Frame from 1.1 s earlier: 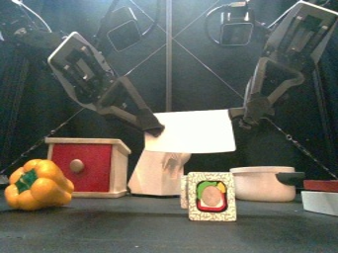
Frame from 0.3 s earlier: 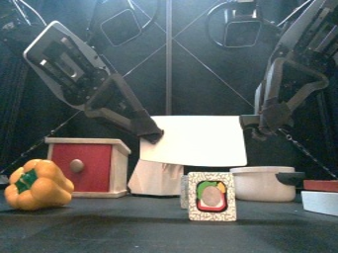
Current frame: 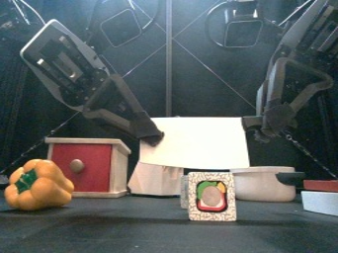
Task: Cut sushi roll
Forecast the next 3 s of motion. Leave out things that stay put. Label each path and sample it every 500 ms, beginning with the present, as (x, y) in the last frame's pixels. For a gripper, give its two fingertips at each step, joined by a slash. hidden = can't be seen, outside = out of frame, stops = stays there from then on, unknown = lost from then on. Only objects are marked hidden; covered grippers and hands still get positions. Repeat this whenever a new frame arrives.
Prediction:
white toy cleaver with black handle: (203, 141) (203, 145) (203, 151) (202, 162) (203, 169) (199, 183) (201, 184)
toy sushi roll piece: (202, 192) (202, 192) (202, 194) (202, 197) (200, 202) hidden hidden
left gripper: (160, 141)/(163, 135) (159, 145)/(163, 139) (158, 152)/(162, 146) (157, 162)/(161, 156) (155, 169)/(159, 163) (151, 184)/(156, 177) (148, 185)/(153, 179)
right gripper: (268, 133)/(260, 139) (270, 136)/(262, 142) (271, 144)/(262, 148) (272, 155)/(261, 158) (273, 164)/(262, 165) (272, 180)/(263, 180) (275, 180)/(266, 180)

